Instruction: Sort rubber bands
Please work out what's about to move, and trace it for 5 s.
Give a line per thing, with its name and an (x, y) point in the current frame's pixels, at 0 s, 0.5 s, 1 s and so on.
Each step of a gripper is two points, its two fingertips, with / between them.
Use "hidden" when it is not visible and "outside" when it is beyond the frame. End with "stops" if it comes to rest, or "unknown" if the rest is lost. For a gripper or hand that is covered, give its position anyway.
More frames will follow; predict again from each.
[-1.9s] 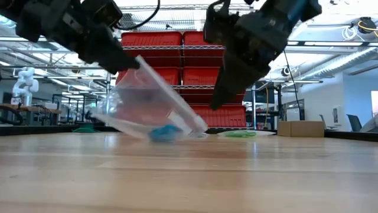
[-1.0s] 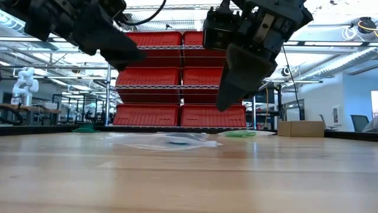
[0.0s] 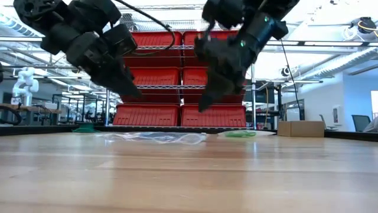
clear zip bag with bright blue rubber bands: (152, 138) (152, 138) (152, 138) (138, 135) (136, 137) (139, 137) (139, 139) (142, 139) (155, 138) (167, 137) (185, 126)
robot's left gripper: (142, 101)/(141, 100) (151, 100)/(151, 100) (148, 127)/(148, 127) (136, 142)/(136, 142) (136, 142)/(136, 142) (143, 138)/(143, 138) (144, 137)/(144, 137) (147, 134)/(147, 134) (147, 133)/(147, 133) (151, 130)/(151, 129) (166, 105)/(166, 105)
robot's right gripper: (203, 114)/(203, 114) (176, 119)/(176, 119) (182, 114)/(182, 114) (199, 143)/(199, 143) (222, 120)/(222, 120) (195, 122)/(203, 134) (194, 122)/(206, 138) (184, 129)/(197, 145) (185, 135)/(197, 146) (192, 139)/(192, 139) (196, 88)/(196, 88)

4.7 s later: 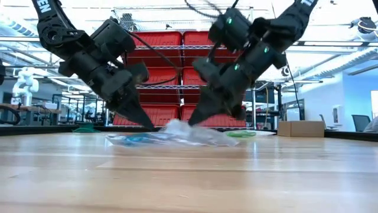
clear zip bag with bright blue rubber bands: (172, 136) (193, 120) (214, 104) (219, 98) (218, 98) (217, 99) (217, 99) (217, 99) (211, 101) (205, 104) (206, 104)
robot's left gripper: (152, 128)/(152, 128) (175, 81)/(175, 80) (188, 60)/(185, 52) (190, 70)/(187, 63) (190, 64)/(189, 63) stops
robot's right gripper: (190, 127)/(190, 127) (207, 68)/(207, 68) (214, 57)/(214, 57) (211, 52)/(211, 52) (211, 51)/(211, 51) (202, 30)/(204, 36) (192, 44)/(195, 53) (192, 51)/(194, 57) (192, 57)/(193, 59) (198, 64)/(198, 64) (211, 69)/(211, 70)

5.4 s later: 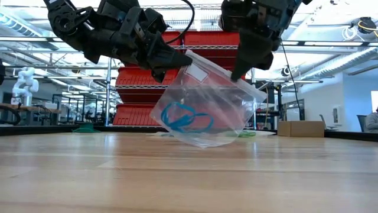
clear zip bag with bright blue rubber bands: (207, 102) (200, 110) (185, 125) (164, 133) (157, 138) (154, 139) (154, 139) (154, 139) (135, 136) (119, 134) (117, 134)
clear zip bag with green rubber bands: (246, 134) (246, 134) (246, 134) (246, 134) (246, 134) (246, 134) (248, 134) (245, 136) (252, 138) (259, 140) (259, 140)
robot's left gripper: (192, 63)/(192, 63) (192, 64)/(192, 64) (175, 105)/(175, 105) (153, 127)/(153, 127) (134, 136)/(134, 139) (130, 138)/(129, 140) (140, 106)/(138, 105) (152, 126)/(150, 125) (134, 141)/(134, 141) (130, 125)/(129, 125) (131, 122)/(131, 122)
robot's right gripper: (234, 79)/(234, 79) (261, 91)/(261, 91) (260, 94)/(260, 95) (242, 97)/(244, 96) (252, 124)/(255, 121) (256, 131)/(256, 131) (261, 139)/(261, 139) (241, 117)/(241, 117) (242, 139)/(242, 139) (235, 133)/(235, 133) (198, 111)/(198, 111)

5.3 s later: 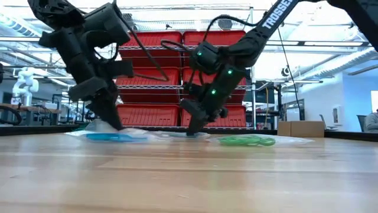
clear zip bag with bright blue rubber bands: (116, 134) (98, 133) (103, 122) (96, 132) (93, 135) (93, 135) (93, 135) (93, 135) (81, 135) (78, 135) (78, 135)
clear zip bag with green rubber bands: (259, 140) (259, 140) (259, 140) (259, 140) (271, 141) (313, 141) (322, 141) stops
robot's left gripper: (123, 127)/(123, 127) (108, 131)/(108, 131) (106, 105)/(106, 105) (103, 109)/(101, 110) (114, 127)/(114, 127) (101, 130)/(101, 130) (124, 122)/(124, 122) (110, 137)/(110, 137) (94, 134)/(94, 134) (94, 126)/(94, 126) (97, 125)/(97, 125)
robot's right gripper: (188, 133)/(188, 133) (183, 112)/(183, 112) (195, 117)/(195, 117) (198, 122)/(198, 122) (224, 145)/(224, 145) (265, 141)/(265, 141) (226, 96)/(226, 96) (184, 115)/(184, 115) (181, 134)/(181, 134) (192, 148)/(192, 148) (194, 139)/(194, 139)

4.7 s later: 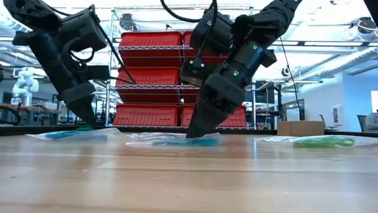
clear zip bag with green rubber bands: (322, 141) (322, 141) (317, 141) (305, 140) (290, 139) (285, 139) stops
robot's left gripper: (95, 125)/(95, 125) (97, 125)/(97, 125) (97, 124)/(97, 124) (100, 123)/(100, 123) (102, 123)/(102, 123) (111, 116)/(111, 116) (120, 75)/(120, 75) (123, 58)/(123, 58) (103, 55)/(103, 55) (103, 67)/(103, 67) (101, 67)/(101, 67)
robot's right gripper: (196, 152)/(196, 152) (192, 133)/(192, 133) (256, 115)/(256, 115) (282, 143)/(282, 143) (267, 140)/(267, 140) (256, 128)/(256, 128) (277, 98)/(277, 98) (275, 73)/(275, 73) (286, 61)/(286, 61) (279, 83)/(279, 83) (286, 59)/(286, 59)

